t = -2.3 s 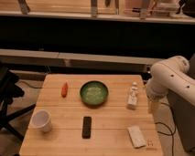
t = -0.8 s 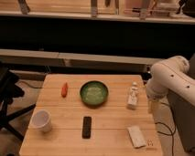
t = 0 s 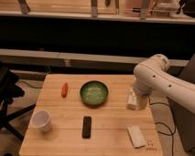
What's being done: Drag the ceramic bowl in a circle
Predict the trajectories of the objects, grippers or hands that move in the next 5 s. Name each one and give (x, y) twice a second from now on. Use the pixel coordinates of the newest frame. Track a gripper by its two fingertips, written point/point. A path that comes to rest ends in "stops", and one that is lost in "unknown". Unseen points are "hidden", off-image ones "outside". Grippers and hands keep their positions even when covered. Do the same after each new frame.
robot's right gripper: (141, 109)/(133, 88) (136, 108)/(126, 88) (131, 107)/(121, 87) (125, 105)/(113, 87) (123, 104)/(110, 87) (119, 103)/(106, 88) (116, 103)/(102, 88) (114, 104)/(100, 90) (112, 105)/(98, 91) (112, 106)/(99, 93) (112, 107)/(98, 94)

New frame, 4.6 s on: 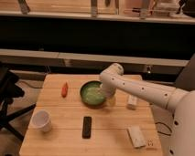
green ceramic bowl: (94, 93) (94, 93) (94, 93) (94, 93) (94, 93) (94, 94) (93, 95) (92, 97) (90, 97) (93, 96) (96, 96)
robot's right gripper: (112, 106)/(99, 93) (112, 107)/(98, 94) (111, 107)/(98, 94) (111, 108)/(97, 95) (111, 109)/(97, 96) (108, 108)/(99, 99) (103, 105)/(102, 103) (103, 104)/(102, 103) (102, 104)/(101, 103) (106, 102)/(105, 101) (107, 102)/(106, 102)

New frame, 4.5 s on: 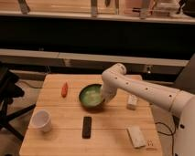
green ceramic bowl: (93, 96) (96, 96) (100, 96) (103, 96) (105, 95) (105, 94) (105, 93) (104, 93) stops
robot's right gripper: (106, 102)/(105, 101) (107, 102)/(106, 102) (110, 102)/(109, 101) (116, 102)/(115, 102) (118, 101)/(117, 100) (119, 101)/(118, 100) (117, 101)/(116, 100) (116, 100)/(115, 99) (115, 100)/(114, 99) stops

